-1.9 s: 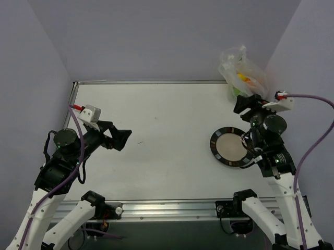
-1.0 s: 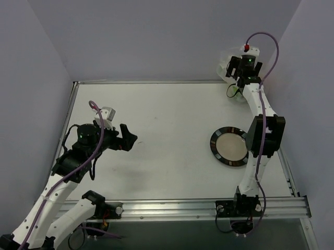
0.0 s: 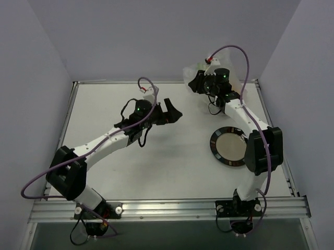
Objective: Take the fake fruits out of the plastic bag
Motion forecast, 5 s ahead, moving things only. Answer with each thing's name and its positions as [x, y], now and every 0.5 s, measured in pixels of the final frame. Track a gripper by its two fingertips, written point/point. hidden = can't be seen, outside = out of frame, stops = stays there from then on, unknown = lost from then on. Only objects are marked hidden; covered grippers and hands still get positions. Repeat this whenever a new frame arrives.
clear plastic bag: [216, 83] [208, 91] [206, 94] [209, 94] [213, 103] [216, 104] [214, 106] [213, 107] [213, 106] [212, 103] [213, 99]
green toy watermelon: hidden [201, 112] [202, 110] [205, 106] [207, 106] [207, 106] [207, 107] [205, 106] [203, 105] hidden [226, 129]
orange toy persimmon: hidden [217, 97] [216, 98] [216, 99] [216, 101] [216, 101] hidden hidden hidden [211, 104] [216, 101]
yellow toy pear: hidden [206, 94] [206, 94] [207, 94] [205, 98] [203, 98] stops
robot's left gripper: [167, 116]/[181, 114] [174, 106]/[188, 106] [176, 89]/[193, 91] [180, 105]/[182, 105] [196, 124]/[196, 124] [194, 125]/[194, 125] [191, 128]/[191, 128] [190, 128]/[190, 128] [188, 128]/[188, 128] [190, 123]/[190, 123] [191, 122]/[191, 122]
robot's right gripper: [190, 83]/[192, 83] [208, 79]/[215, 80] [203, 76]/[219, 78] [228, 85]/[228, 85] [236, 106]/[237, 107] [245, 87]/[250, 90] [203, 103]/[211, 105] [195, 103]/[209, 106] [196, 104]/[206, 106] [203, 93]/[215, 95] [229, 129]/[240, 136]

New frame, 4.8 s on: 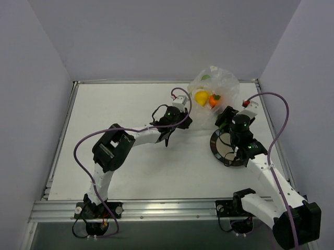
clear plastic bag: [213, 98] [213, 99] [213, 99] [213, 99] [214, 99] [216, 104] stops
green toy watermelon: [223, 124] [230, 138] [232, 136] [232, 136] [233, 134] stops
robot's left gripper: [192, 121]/[192, 121] [193, 124]/[193, 124] [194, 125]/[194, 125] [194, 125]/[194, 125] [196, 126]/[196, 126] stops
robot's right gripper: [220, 116]/[232, 121] [229, 134]/[239, 141] [231, 118]/[243, 126] [198, 100]/[200, 100] [211, 103]/[217, 104] [214, 105]/[229, 110] [212, 109]/[227, 113] [209, 95]/[215, 97] [215, 104]/[225, 106] [212, 107]/[224, 110] [212, 105]/[222, 107]

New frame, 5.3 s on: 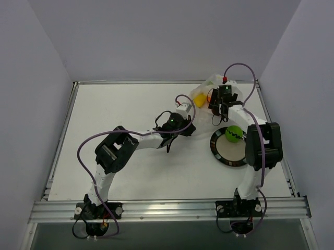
dark red toy apple: [218, 109] [212, 107] [215, 135] [220, 144] [223, 146] stops
robot's left gripper: [195, 128]/[195, 128] [198, 124]/[198, 124] [199, 122]/[199, 122] [199, 122]/[199, 122] [199, 124]/[199, 124] [198, 127]/[198, 127] stops
robot's right gripper: [213, 105]/[223, 107] [208, 103]/[218, 106] [210, 131]/[221, 135] [218, 142]/[228, 148] [217, 124]/[226, 127] [204, 106]/[206, 107] [213, 96]/[221, 98] [209, 96]/[223, 99] [204, 98]/[219, 100] [211, 101]/[213, 102] [209, 95]/[219, 99]

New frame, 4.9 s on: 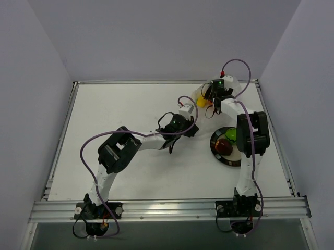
orange toy persimmon: [212, 99] [211, 97] [211, 97] [211, 101] [219, 102] [249, 135] [247, 144] [243, 148] stops
robot's left gripper: [198, 128]/[198, 128] [199, 128]/[199, 128] [200, 126]/[200, 126] [201, 123]/[201, 123] [200, 122]/[200, 122] [201, 121]/[201, 121] [201, 123]/[201, 123] [201, 124]/[201, 124] [199, 126]/[199, 126] [194, 128]/[194, 128] [193, 129]/[193, 129]
robot's right gripper: [209, 95]/[219, 99] [208, 90]/[220, 95] [208, 91]/[218, 96] [207, 99]/[218, 104] [211, 94]/[222, 99] [248, 130]/[257, 141] [246, 140]/[254, 152] [242, 138]/[252, 151] [244, 121]/[246, 123] [199, 106]/[200, 107] [201, 97]/[212, 101]

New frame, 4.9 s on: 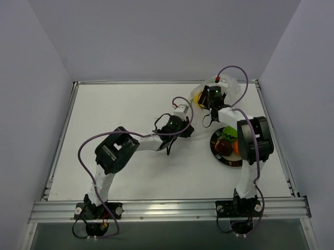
clear plastic bag: [213, 104] [212, 104] [212, 104] [215, 101] [221, 99] [224, 96] [224, 94] stops
yellow toy pear: [200, 99] [198, 99] [198, 100] [204, 100] [208, 100] [205, 101] [209, 121] [222, 145] [228, 156] stops
robot's left gripper: [193, 128]/[193, 128] [192, 130]/[192, 130] [192, 130]/[192, 130] [195, 121]/[195, 121] [196, 119]/[196, 119] [196, 119]/[196, 119] [196, 111]/[196, 111] [194, 108]/[194, 108] [195, 108]/[195, 108] stops
robot's right gripper: [201, 98]/[210, 101] [193, 94]/[207, 100] [192, 92]/[201, 95] [198, 95]/[208, 98] [207, 96]/[219, 100] [203, 91]/[213, 94] [200, 104]/[211, 106] [217, 137]/[228, 143] [225, 150]/[234, 159] [227, 148]/[237, 157] [227, 147]/[238, 160]

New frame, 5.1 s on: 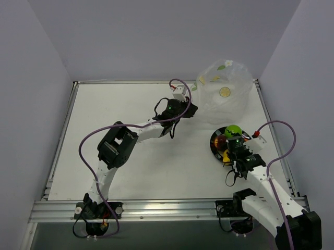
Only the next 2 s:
robot's left gripper: [197, 107]/[197, 107] [197, 108]/[197, 108] [191, 109]/[203, 109] [178, 96]/[194, 97] [136, 110]/[156, 112]
robot's right gripper: [226, 146]/[238, 160] [226, 143]/[238, 157] [231, 125]/[243, 138] [236, 118]/[236, 118] [240, 115]/[257, 119]

